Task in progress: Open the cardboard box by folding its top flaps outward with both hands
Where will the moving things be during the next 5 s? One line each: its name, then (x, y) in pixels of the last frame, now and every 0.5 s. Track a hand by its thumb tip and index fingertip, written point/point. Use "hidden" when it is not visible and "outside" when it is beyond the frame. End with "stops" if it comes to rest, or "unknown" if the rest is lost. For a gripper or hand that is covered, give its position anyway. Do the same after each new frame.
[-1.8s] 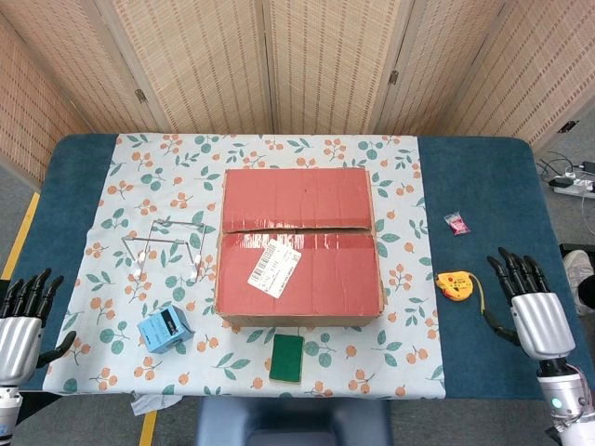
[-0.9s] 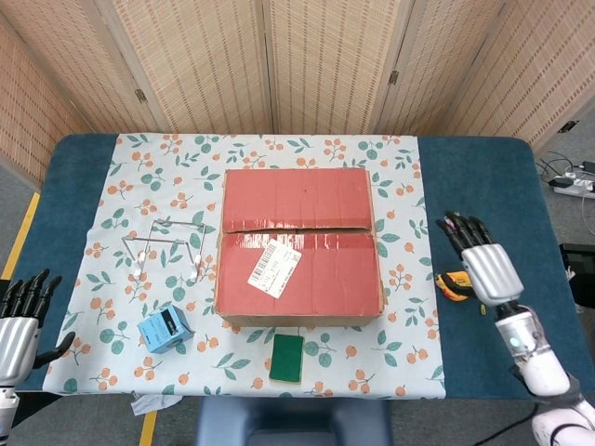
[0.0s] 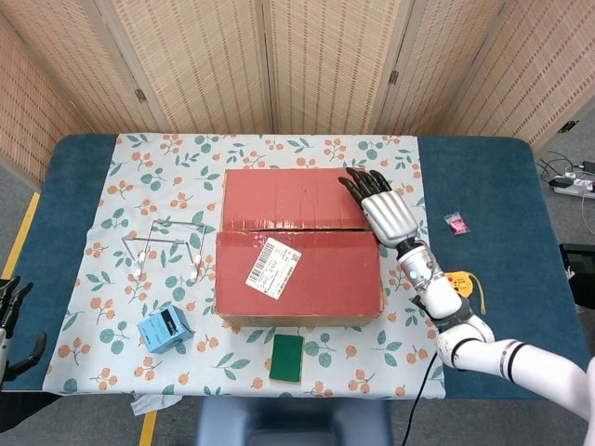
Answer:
red-topped cardboard box: (298, 247) (298, 246) (297, 234) (297, 229) (298, 239) (298, 243) (298, 244) (298, 244) (298, 245) (298, 245) (298, 254)
left robot hand: (44, 334)/(32, 283) (39, 332)/(25, 282) (35, 329)/(21, 280) (35, 326)/(21, 278) (41, 327)/(29, 278) (50, 326)/(40, 277) (53, 326)/(44, 277) (55, 326)/(44, 277) (57, 327)/(48, 279) (59, 328)/(52, 279) (64, 327)/(57, 279)
right robot hand: (357, 229)/(339, 178) (344, 189)/(333, 134) (353, 148)/(352, 90) (374, 132)/(379, 73) (363, 170)/(363, 112) (368, 212)/(366, 173) (377, 228)/(371, 209) (372, 236)/(361, 218) (368, 245)/(350, 220) (370, 267)/(346, 236) (386, 344)/(355, 312)

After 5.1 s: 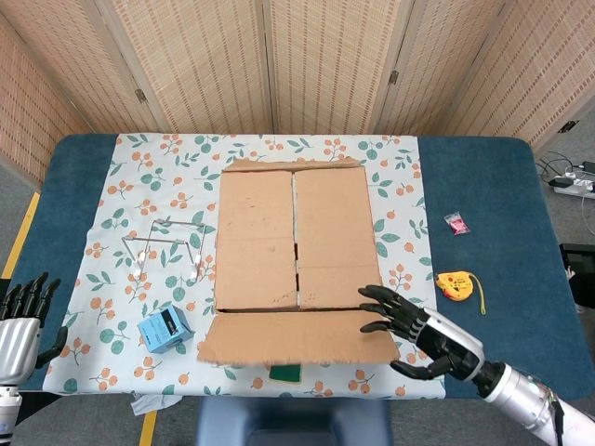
red-topped cardboard box: (297, 262) (298, 268) (298, 268) (298, 268) (298, 268) (298, 268) (298, 268) (299, 268) (303, 269) (307, 269) (311, 266)
left robot hand: (65, 327)/(59, 280) (65, 329)/(60, 282) (61, 331)/(54, 282) (57, 331)/(47, 282) (55, 331)/(46, 281) (54, 329)/(44, 280) (51, 328)/(40, 279) (50, 328)/(40, 279) (51, 327)/(41, 279) (56, 327)/(47, 279) (61, 327)/(54, 279)
right robot hand: (391, 363)/(361, 330) (385, 371)/(366, 301) (353, 263)/(363, 247) (302, 267)/(316, 243) (282, 274)/(294, 242) (279, 279)/(287, 244) (274, 278)/(281, 244) (276, 279)/(281, 245) (288, 279)/(294, 243) (314, 267)/(323, 227) (363, 259)/(377, 215)

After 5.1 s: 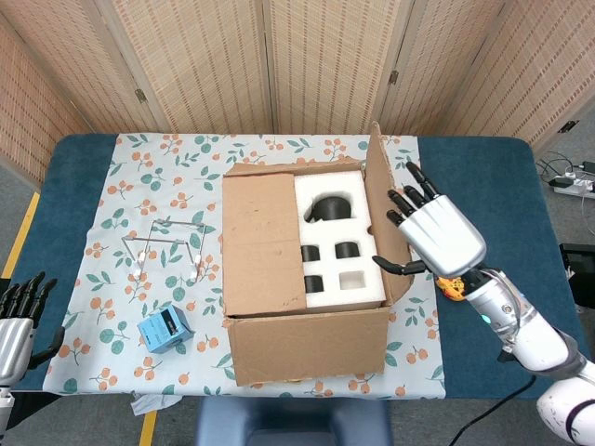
left robot hand: (62, 327)/(55, 280) (69, 329)/(63, 282) (76, 324)/(72, 276) (139, 289)/(155, 263) (222, 257)/(238, 250) (273, 248)/(284, 247) (297, 240)/(300, 242) (309, 239)/(306, 244) (303, 236)/(298, 247) (306, 237)/(301, 247) (309, 240)/(305, 246)
right robot hand: (374, 258)/(389, 214) (447, 285)/(467, 244) (449, 295)/(454, 234) (495, 325)/(510, 258) (541, 337)/(563, 271) (569, 342)/(590, 277) (576, 342)/(593, 280) (584, 348)/(593, 288) (582, 347)/(593, 287) stops

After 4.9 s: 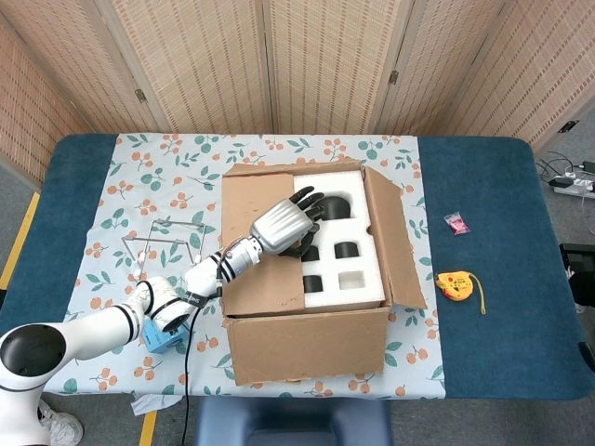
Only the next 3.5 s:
red-topped cardboard box: (318, 268) (318, 268) (316, 268) (317, 268) (317, 268) (317, 268) (306, 266) (294, 267)
left robot hand: (310, 241)/(306, 246) (308, 239)/(303, 243) (297, 231)/(302, 221) (289, 215)/(294, 207) (273, 199)/(278, 192) (236, 186)/(241, 178) (168, 187)/(170, 180) (139, 192)/(139, 186)
right robot hand: (580, 343)/(593, 283) (582, 345)/(593, 283) (581, 347)/(593, 285) (581, 352)/(593, 289) (575, 350)/(593, 286) (569, 349)/(584, 282) (567, 352)/(580, 282) (559, 351)/(570, 282)

